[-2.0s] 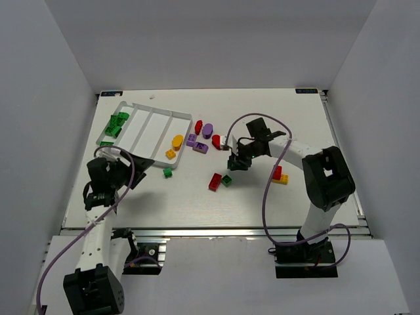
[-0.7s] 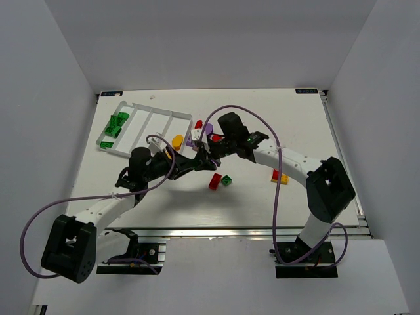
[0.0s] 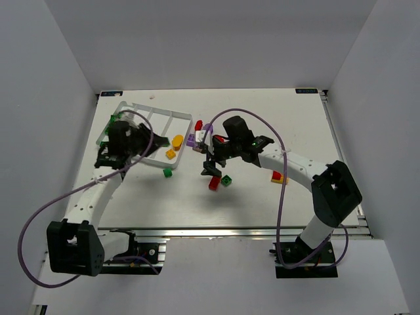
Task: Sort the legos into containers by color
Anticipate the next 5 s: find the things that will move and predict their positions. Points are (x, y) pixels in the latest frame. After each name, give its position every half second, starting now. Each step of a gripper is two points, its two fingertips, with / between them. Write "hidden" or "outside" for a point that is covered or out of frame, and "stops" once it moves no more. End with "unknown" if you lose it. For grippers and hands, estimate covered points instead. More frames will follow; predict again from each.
green lego brick: (164, 142) (140, 125) (124, 104) (124, 104) (124, 107) stops
small green lego brick: (226, 180) (226, 180) (226, 180) (226, 180) (226, 180) (226, 180) (226, 180) (226, 180) (226, 180) (220, 176) (202, 175)
robot's left gripper: (163, 143)/(167, 141) (128, 119)/(132, 115) (121, 103)/(124, 99) (121, 106)/(123, 102) (121, 107)/(125, 99) (128, 120)/(130, 113) (131, 145)/(136, 137) (138, 172)/(143, 164) (149, 176)/(154, 168) (180, 181)/(185, 175) (194, 175)/(198, 170)
robot's right gripper: (201, 173)/(202, 153) (213, 157)/(213, 157) (218, 157)/(218, 157) (218, 157)/(218, 157) (219, 156)/(219, 156) (225, 181)/(221, 162) (233, 188)/(227, 170) (229, 185)/(222, 172) (229, 182)/(225, 176) (217, 178)/(215, 170) (199, 178)/(198, 170)

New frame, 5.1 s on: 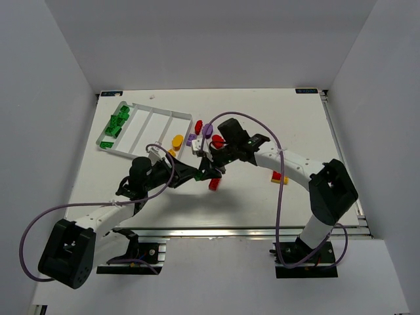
small green lego brick: (199, 175) (197, 175) (171, 163) (123, 142) (114, 140) (110, 140) stops
robot's left gripper: (193, 176)/(198, 170) (195, 173)/(198, 171) (178, 160)/(181, 157) (114, 140)/(118, 136) (103, 133)/(107, 130) (101, 133)/(107, 127) (103, 132)/(109, 125) (142, 160)/(151, 155) (158, 184)/(169, 178) (160, 184)/(173, 179) (160, 176)/(174, 172)
robot's right gripper: (200, 178)/(199, 171) (197, 177)/(196, 170) (199, 178)/(199, 159) (209, 163)/(209, 160) (211, 160)/(211, 157) (212, 160)/(213, 153) (212, 166)/(214, 149) (212, 156)/(213, 147) (212, 161)/(214, 150) stops

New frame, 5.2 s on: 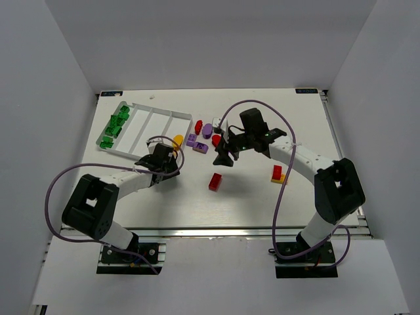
robot's left gripper: (161, 175)/(175, 171) (163, 174)/(170, 172) (152, 163)/(160, 160) (115, 148)/(121, 143) (109, 130)/(113, 124) (112, 120)/(115, 114) (112, 124)/(117, 114) (111, 126)/(115, 119) (122, 148)/(130, 138) (132, 170)/(141, 162) (134, 172)/(143, 164)
robot's right gripper: (213, 163)/(215, 151) (214, 164)/(216, 152) (214, 163)/(216, 154) (214, 158)/(214, 158) (214, 159)/(214, 159) (215, 158)/(215, 158) (216, 157)/(216, 157) (216, 161)/(218, 154) (232, 151)/(238, 142) (266, 161)/(276, 153) (272, 168)/(286, 167)

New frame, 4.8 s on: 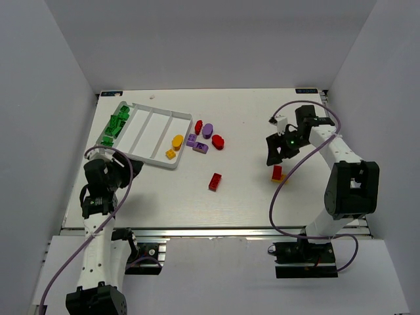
long yellow lego brick: (280, 179) (280, 178) (280, 177) (280, 177) (281, 178) (262, 161) (230, 146) (205, 137) (200, 143) (198, 140) (195, 144)
red lego brick: (277, 173) (277, 173) (277, 173) (277, 173) (277, 173) (260, 157) (231, 143) (210, 134) (206, 141) (203, 139) (200, 142)
robot's left gripper: (133, 171)/(142, 162) (134, 172)/(143, 164) (134, 173)/(143, 164) (134, 173)/(143, 164) (135, 172)/(144, 164) (138, 170)/(147, 163) (153, 157)/(160, 152) (185, 149)/(189, 143) (192, 138)/(192, 130) (196, 138)/(195, 131) (197, 138)/(196, 133)
robot's right gripper: (268, 164)/(279, 158) (273, 172)/(287, 172) (269, 173)/(281, 174) (273, 171)/(280, 171) (272, 173)/(281, 172) (272, 173)/(279, 172) (231, 140)/(234, 139) (207, 137)/(206, 131) (206, 146)/(204, 137) (200, 145)/(199, 136) (197, 148)/(196, 138)

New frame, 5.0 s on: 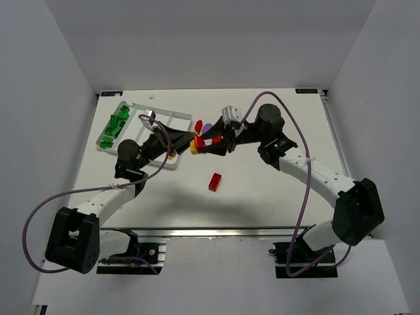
long yellow lego brick: (195, 144) (190, 144) (168, 140) stops
red lego brick: (199, 142) (200, 145) (206, 146) (208, 148) (206, 147) (195, 137) (171, 131) (149, 134) (144, 139) (147, 144) (147, 144)
robot's left gripper: (197, 138)/(196, 134) (186, 135)/(185, 131) (162, 133)/(165, 128) (161, 141)/(167, 137) (160, 142)/(170, 135) (139, 141)/(155, 132) (115, 156)/(133, 142) (111, 163)/(128, 148) (112, 168)/(129, 151) (129, 166)/(136, 158) (150, 169)/(158, 161)
robot's right gripper: (197, 148)/(196, 138) (199, 151)/(198, 141) (205, 152)/(205, 143) (206, 154)/(207, 146) (205, 152)/(206, 144) (193, 140)/(195, 133) (160, 129)/(163, 126) (142, 136)/(146, 132) (140, 137)/(149, 128) (153, 135)/(160, 123) (225, 132)/(228, 124)

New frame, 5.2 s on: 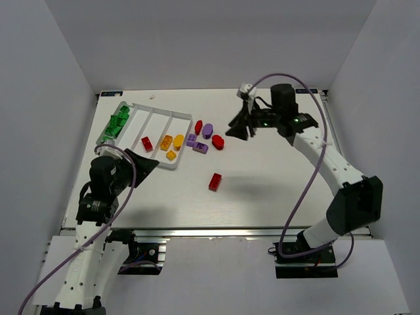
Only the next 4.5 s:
long red lego brick: (215, 182) (215, 182) (215, 182) hidden hidden (212, 179) (199, 164) (181, 147) (170, 141) (159, 136)
robot's left gripper: (150, 169)/(158, 161) (173, 173)/(185, 167) (203, 182)/(219, 181) (213, 182)/(229, 183) (215, 176)/(228, 180) (209, 175)/(217, 178) (204, 174)/(211, 175) (160, 136)/(167, 134) (149, 132)/(155, 129) (145, 130)/(156, 125)
robot's right gripper: (225, 132)/(228, 125) (250, 160)/(259, 145) (258, 153)/(261, 148) (262, 152)/(268, 146) (260, 149)/(267, 143) (260, 149)/(266, 143) (260, 149)/(267, 144) (257, 150)/(257, 150) (248, 151)/(248, 151) (238, 151)/(240, 149)

